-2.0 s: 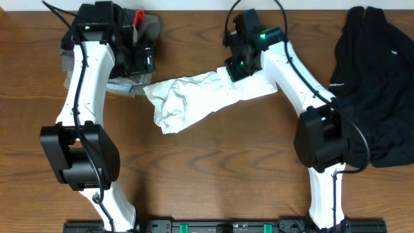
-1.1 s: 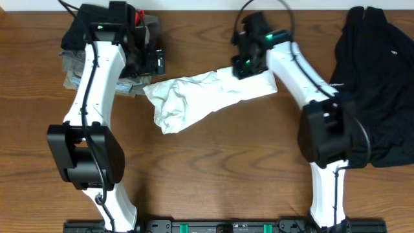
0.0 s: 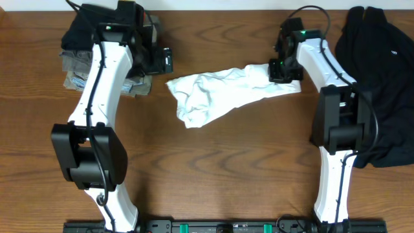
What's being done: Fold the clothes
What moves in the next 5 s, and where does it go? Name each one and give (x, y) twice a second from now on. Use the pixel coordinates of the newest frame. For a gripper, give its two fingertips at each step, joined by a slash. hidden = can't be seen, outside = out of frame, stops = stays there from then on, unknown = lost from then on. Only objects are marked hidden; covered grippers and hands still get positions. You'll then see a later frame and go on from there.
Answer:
white T-shirt with green print: (225, 92) (228, 91) (229, 91) (230, 91) (231, 90) (233, 90) (221, 95) (209, 98) (206, 96) (202, 94) (203, 92)
robot's left gripper: (144, 71)/(173, 69) (169, 99)/(194, 96) (180, 108)/(201, 103) (179, 113)/(202, 107) (183, 113)/(207, 108) (198, 109)/(203, 108) (174, 115)/(175, 115) (163, 111)/(164, 111) (150, 95)/(150, 95) (154, 90)/(155, 90) (160, 86)/(161, 86)
robot's right gripper: (277, 82)/(277, 82) (276, 78)/(276, 78) (276, 77)/(276, 77) (276, 77)/(276, 77) (276, 77)/(276, 77) (276, 79)/(276, 79) (265, 88)/(266, 88) (244, 77)/(249, 78) (254, 75)/(254, 75) (246, 96)/(246, 96) (244, 100)/(244, 100)

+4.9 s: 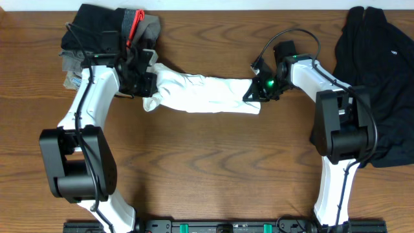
white T-shirt with green print: (199, 92) (217, 92) (230, 93) (233, 94) (235, 94) (235, 94) (235, 94) (235, 93) (237, 92) stops
robot's left gripper: (156, 88)/(157, 88) (199, 83)/(199, 83) (232, 93)/(233, 93) (235, 96)/(238, 99) (229, 80)/(249, 99) (181, 41)/(211, 50) (130, 47)/(161, 46) (128, 53)/(159, 51) stops
robot's right gripper: (244, 100)/(244, 100) (244, 100)/(244, 100) (244, 100)/(244, 100) (254, 92)/(254, 92) (280, 60)/(284, 60) (273, 61)/(278, 62) (221, 77)/(232, 71) (231, 77)/(231, 77) (267, 68)/(267, 68) (258, 80)/(271, 80) (237, 97)/(249, 94)

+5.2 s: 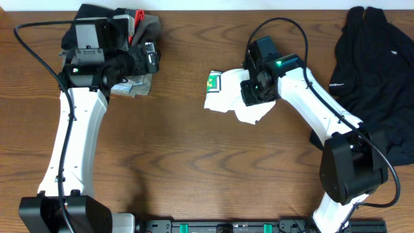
white T-shirt with green print: (239, 95) (240, 96) (242, 97) (243, 98) (243, 98) (243, 98) (243, 98) (243, 98) (243, 98) (232, 91) (229, 89)
robot's left gripper: (128, 54)/(159, 53) (128, 55)/(159, 53) (128, 56)/(159, 55) (128, 56)/(159, 56) (129, 57)/(159, 57) (134, 61)/(164, 63) (191, 88)/(212, 99) (217, 86)/(233, 95) (226, 100)/(226, 100) (198, 66)/(201, 68) (206, 59)/(219, 74)
robot's right gripper: (245, 99)/(255, 98) (259, 102)/(259, 102) (268, 117)/(277, 117) (273, 78)/(273, 78) (252, 90)/(252, 90) (250, 79)/(262, 79) (290, 41)/(306, 43) (295, 50)/(303, 51) (302, 54)/(305, 55) (304, 61)/(306, 61) (304, 59)/(311, 60)

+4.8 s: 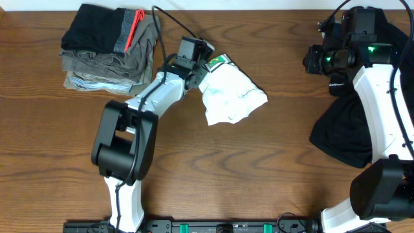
white T-shirt with green print: (229, 89) (229, 89) (230, 89) (230, 85) (216, 69) (192, 45) (122, 19) (56, 4) (73, 13) (89, 21) (95, 23)
robot's left gripper: (188, 62)/(198, 69) (231, 88)/(237, 107) (235, 108)/(239, 126) (239, 102)/(239, 104) (226, 90)/(226, 91) (191, 30)/(192, 30) outside outside outside (118, 13)/(121, 14) (111, 15)/(140, 20)

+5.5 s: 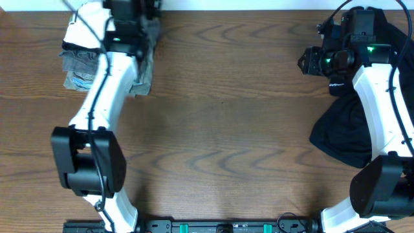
robot's left gripper: outside outside (90, 25)/(118, 21) (81, 20)/(111, 15) (48, 2)/outside stops
robot's right gripper: (298, 62)/(311, 64) (297, 63)/(310, 65) (297, 63)/(310, 65) (294, 54)/(315, 55) (318, 22)/(358, 19) (319, 32)/(359, 29) (323, 60)/(365, 59) (328, 91)/(377, 86) (307, 124)/(347, 120) (300, 131)/(337, 126) (298, 132)/(334, 126)

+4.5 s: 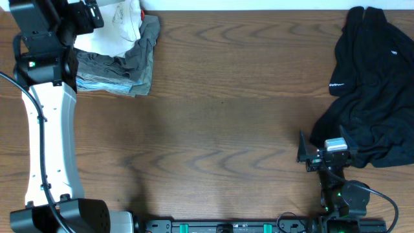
robot's left gripper: (48, 3)/outside (48, 3)/outside (48, 3)/outside (48, 4)/outside (35, 22)/(82, 15) (63, 94)/(106, 88) (112, 120)/(147, 123) (112, 129)/(147, 129) stops

